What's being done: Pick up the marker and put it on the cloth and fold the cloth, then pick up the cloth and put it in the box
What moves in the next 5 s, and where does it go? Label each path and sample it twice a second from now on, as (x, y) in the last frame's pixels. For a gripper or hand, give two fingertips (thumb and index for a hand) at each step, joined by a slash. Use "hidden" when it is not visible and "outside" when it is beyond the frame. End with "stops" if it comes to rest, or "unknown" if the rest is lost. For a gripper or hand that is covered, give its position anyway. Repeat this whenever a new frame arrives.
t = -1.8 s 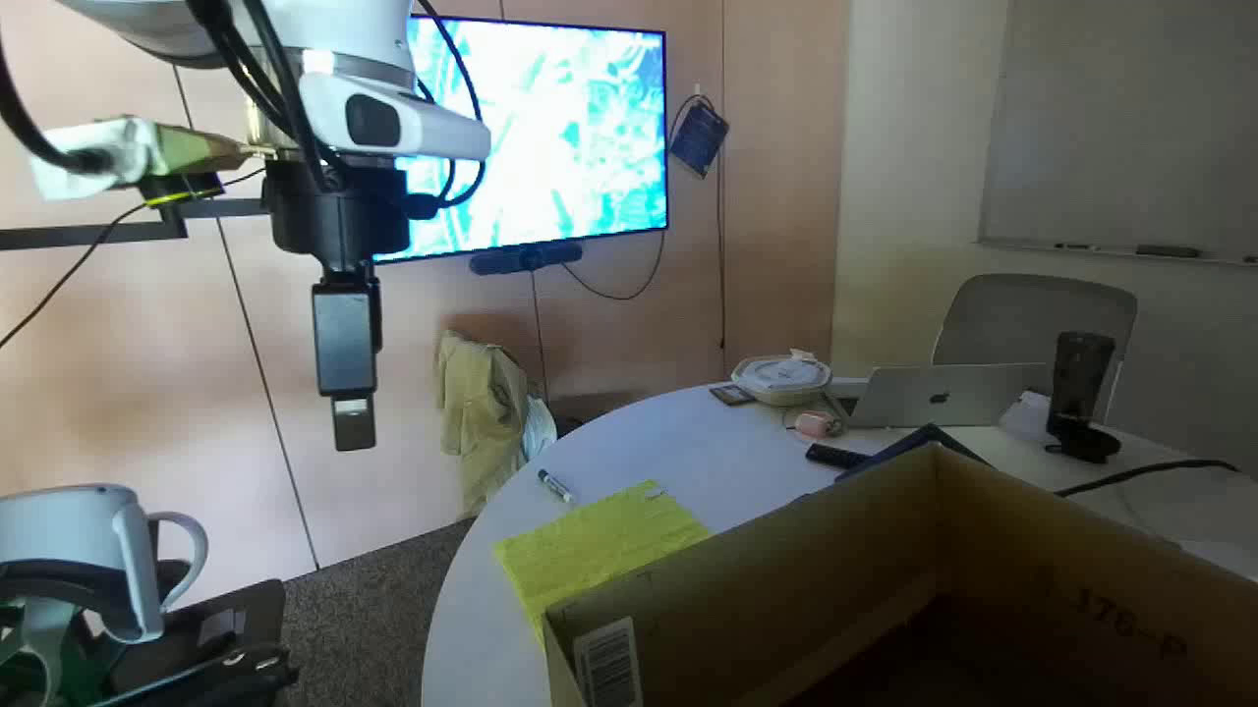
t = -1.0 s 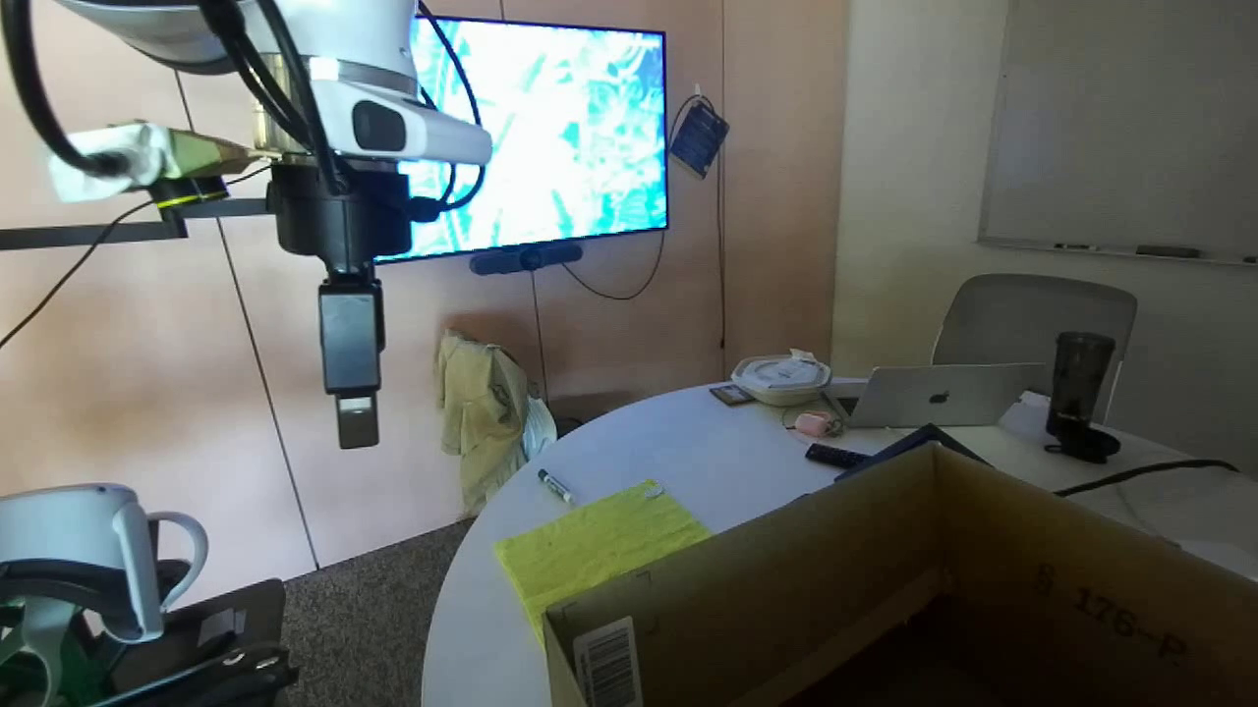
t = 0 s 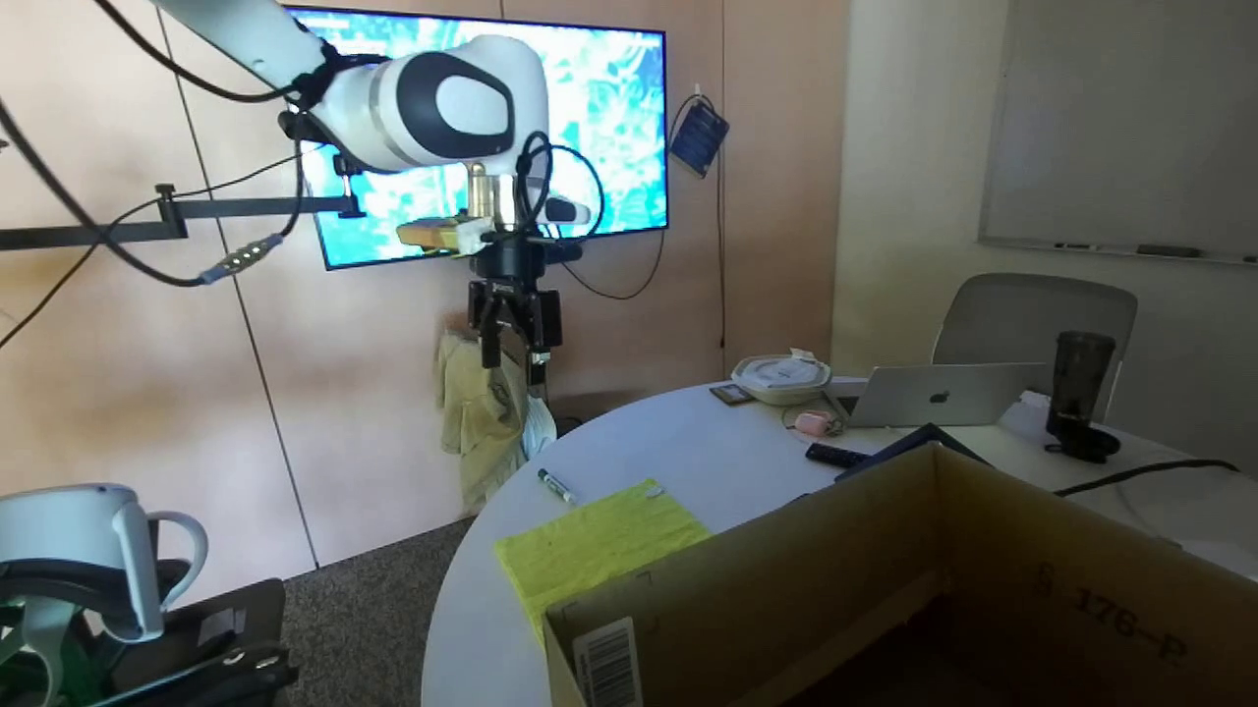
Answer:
marker with dark cap: (556, 485) (556, 485) (556, 485) (556, 485) (556, 485) (556, 485) (556, 485) (556, 485) (556, 488) (555, 486) (565, 457)
human hand holding controller: outside (38, 227)/(66, 234) (77, 268)/(106, 272) (89, 295)/(114, 293) (84, 314)/(109, 308) (93, 340)/(117, 331) (105, 363)/(128, 354) (110, 377)/(133, 368) (98, 381)/(120, 371) outside outside
gripper: (537, 383)/(496, 369) (585, 402)/(539, 392) (597, 450)/(551, 441) (582, 457)/(535, 452) (571, 450)/(524, 455) (568, 452)/(524, 462) (568, 475)/(524, 486) (570, 484)/(532, 493) (562, 488)/(552, 491) (559, 490)/(550, 492) (569, 464)/(560, 465)

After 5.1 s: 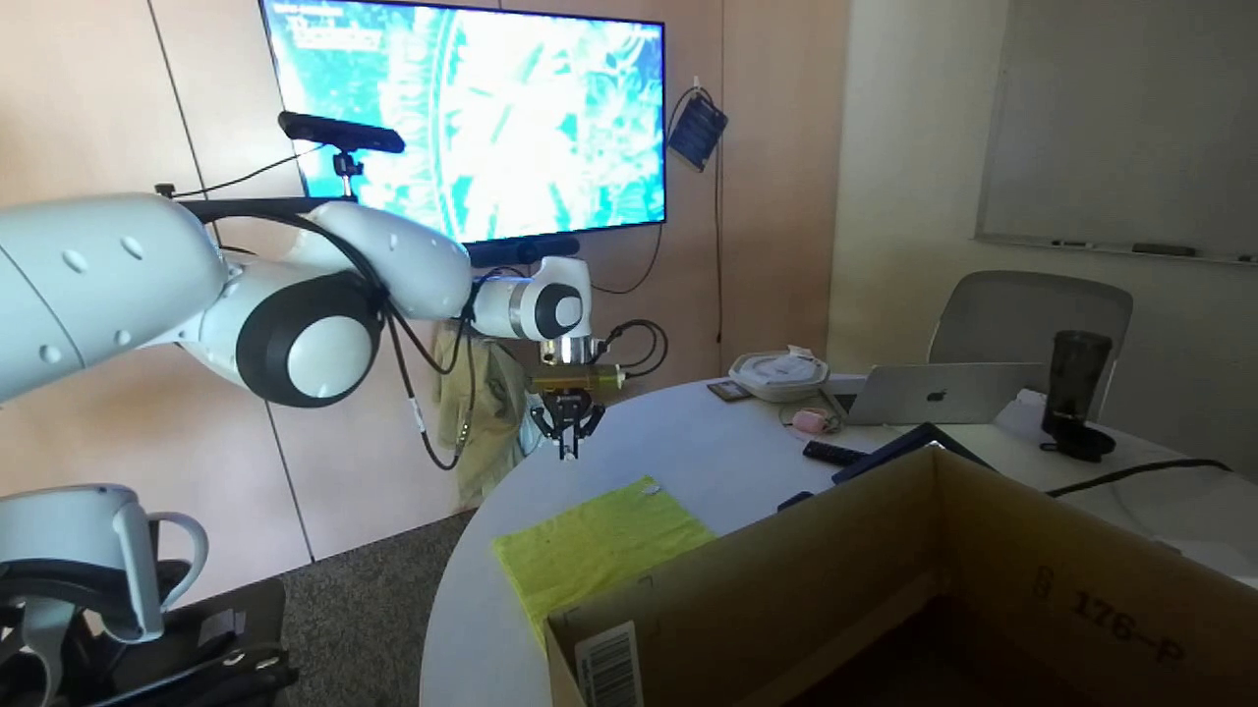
marker with dark cap: (568, 448) (578, 460) (587, 473) (586, 488) (581, 518) (602, 554) (613, 563) (620, 564) (613, 573) stops
gripper: (575, 457)/(566, 458) (601, 457)/(592, 456) (606, 478)/(599, 474) (587, 492)/(580, 488) (574, 525)/(570, 519) (597, 560)/(595, 553) (605, 569)/(604, 563) (615, 565)/(614, 559) (606, 579)/(603, 565) (609, 582)/(603, 550) (597, 610)/(599, 565)

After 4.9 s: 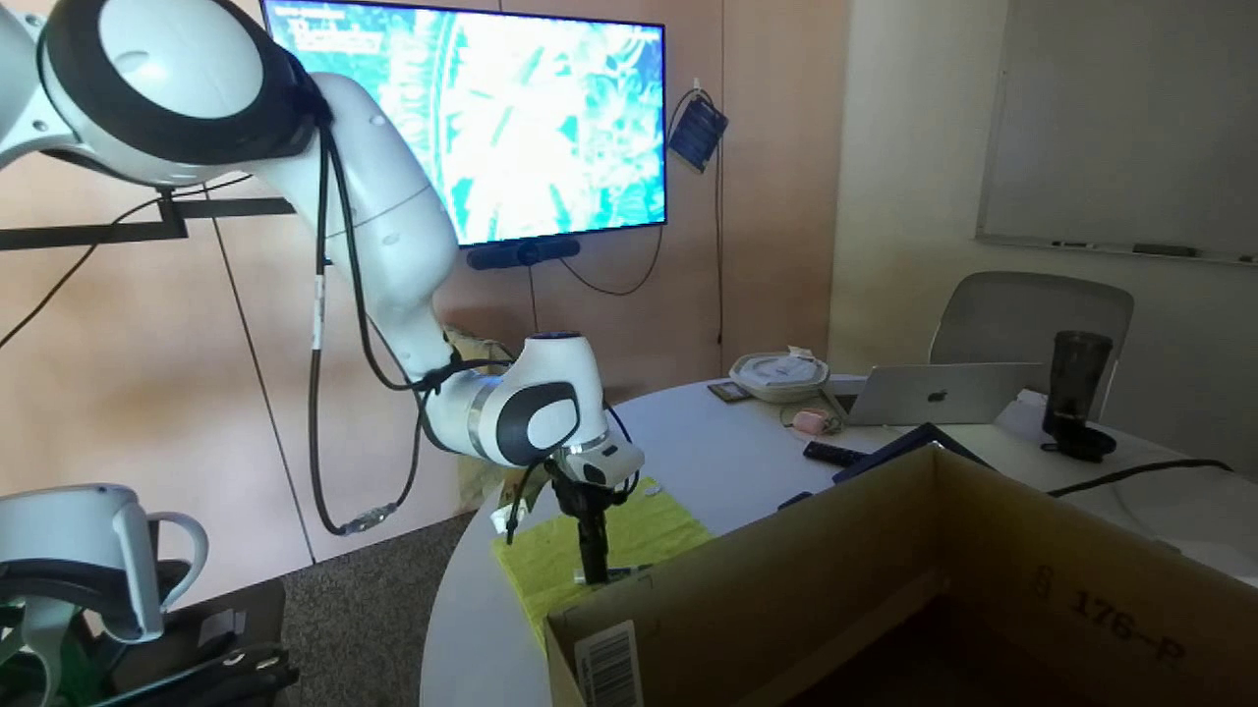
gripper: (602, 596)/(599, 555) (585, 658)/(602, 603) (573, 694)/(601, 638) outside/(604, 654) outside/(605, 659) outside/(598, 675) (583, 699)/(590, 688) (585, 671)/(591, 660) (589, 630)/(592, 620) (584, 581)/(584, 571) (563, 542)/(560, 534)

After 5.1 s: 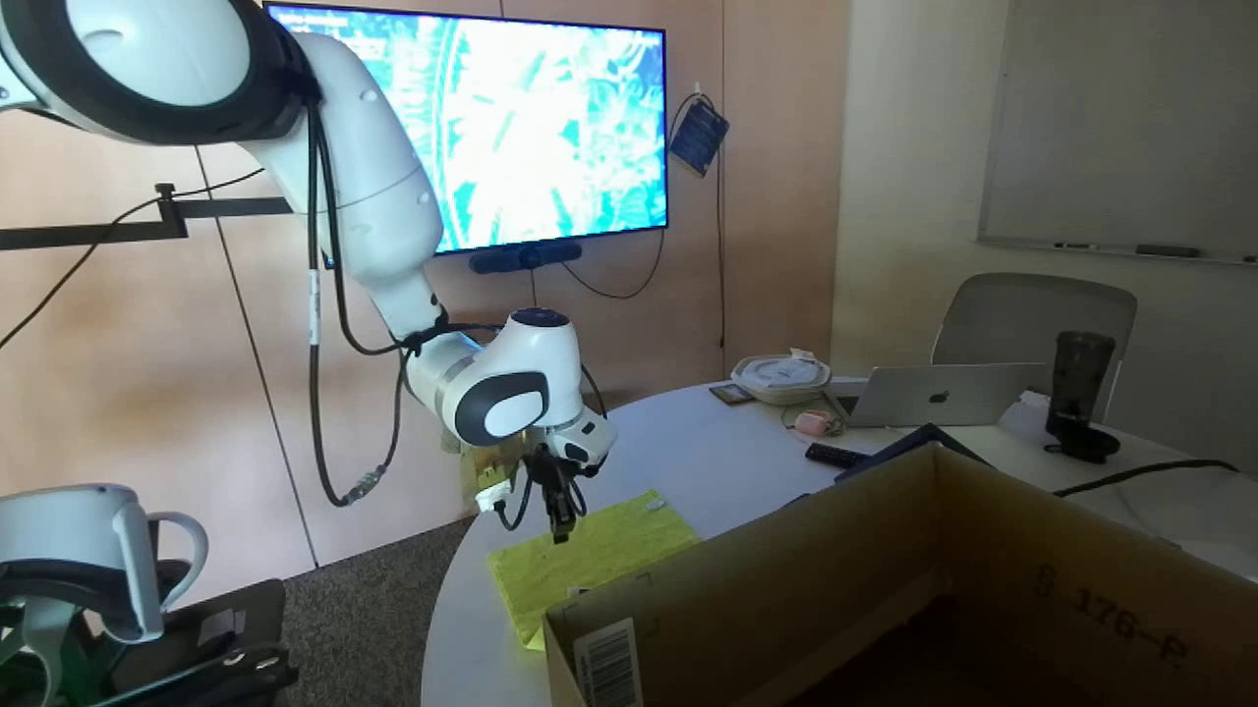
gripper: (560, 539)/(558, 531) (519, 537)/(504, 516) (500, 544)/(467, 519) (509, 558)/(477, 536) (523, 564)/(493, 543) (522, 566)/(500, 551) (518, 562)/(513, 558) (527, 563)/(522, 559) (567, 565)/(563, 561) (597, 572)/(594, 567) (602, 594)/(600, 589)

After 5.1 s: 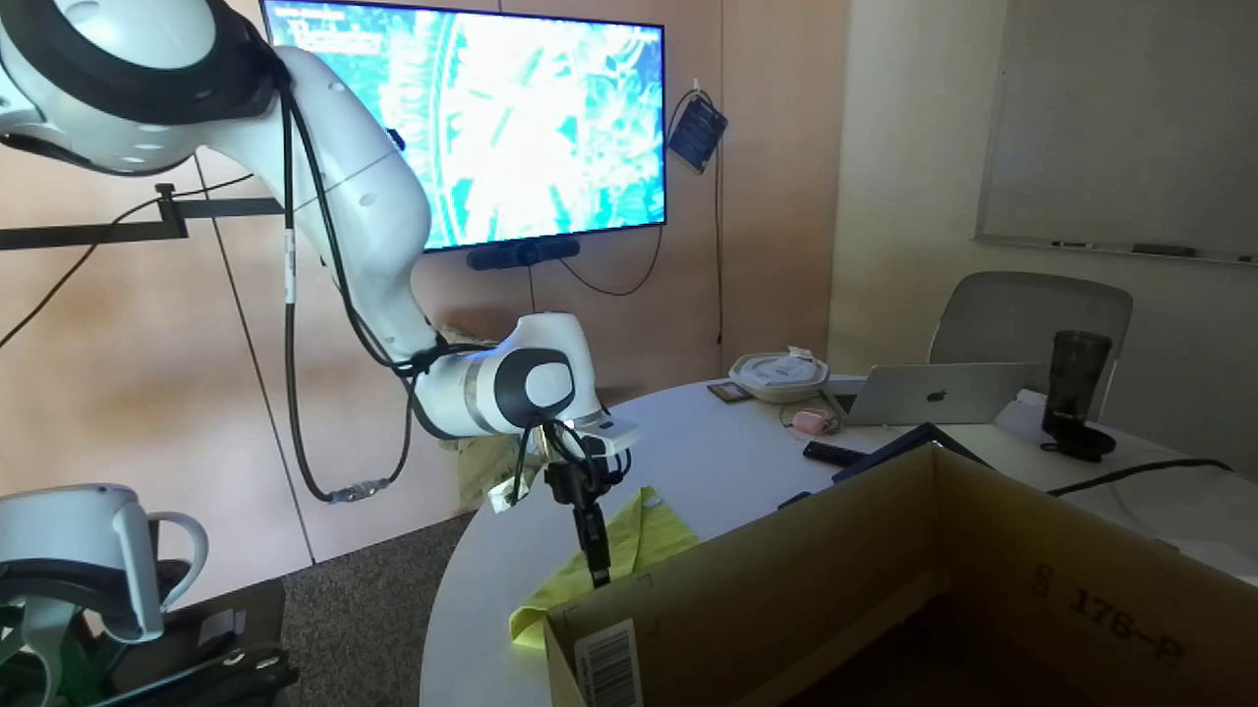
human hand holding controller: outside outside (77, 324)/(112, 320) (119, 345)/(154, 339) (128, 359)/(163, 355) (120, 389)/(153, 381) (106, 403)/(136, 397) outside outside outside outside
gripper: (603, 592)/(601, 586) (608, 536)/(602, 524) (609, 496)/(596, 472) (614, 502)/(599, 479) (629, 515)/(613, 493) (642, 533)/(625, 509) (639, 534)/(627, 515) (634, 528)/(631, 524) (629, 532)/(625, 527) (633, 532)/(629, 528) (640, 536)/(637, 533)

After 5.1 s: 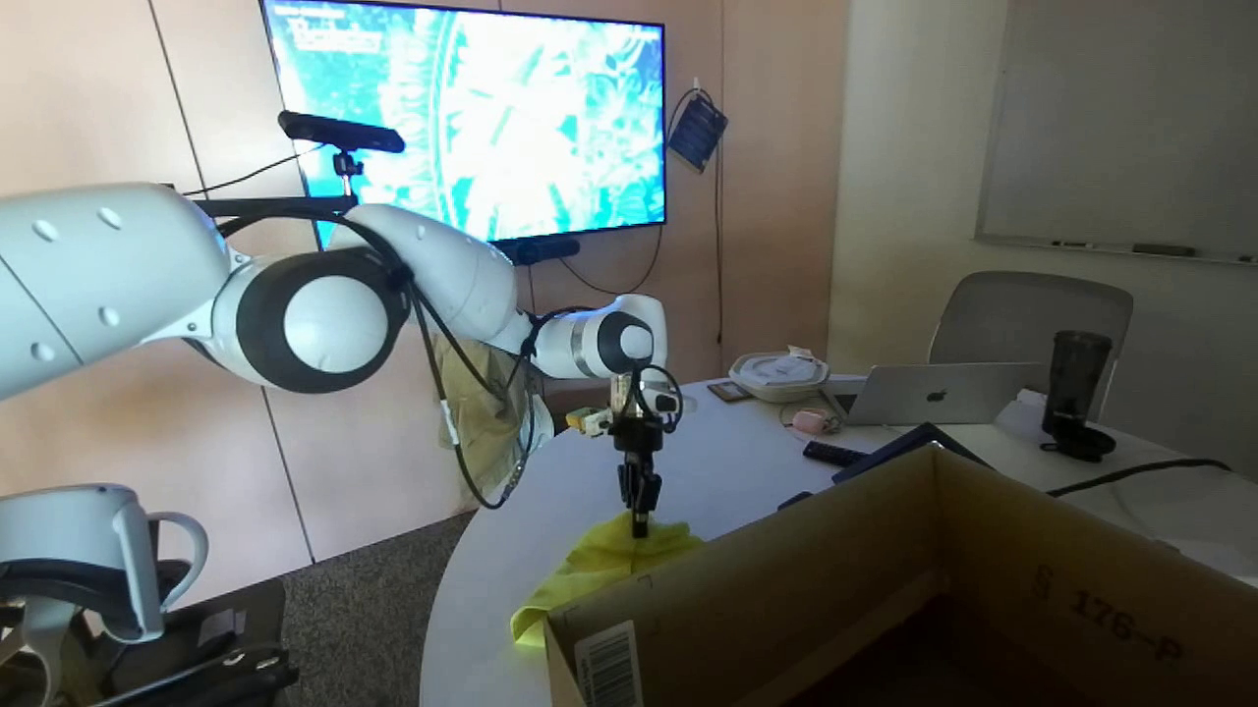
yellow cloth: (611, 581) (600, 596) (578, 621) (558, 647) (550, 655) (546, 657) (547, 655) (548, 655) (551, 653) (562, 647) (566, 642)
gripper: (640, 538)/(637, 535) (622, 566)/(621, 564) (576, 603)/(576, 601) (515, 642)/(518, 635) (514, 648)/(524, 624) (553, 636)/(568, 597) (562, 621)/(574, 574) (568, 655)/(576, 605) (574, 670)/(577, 625) (577, 650)/(577, 637) (584, 635)/(584, 632)

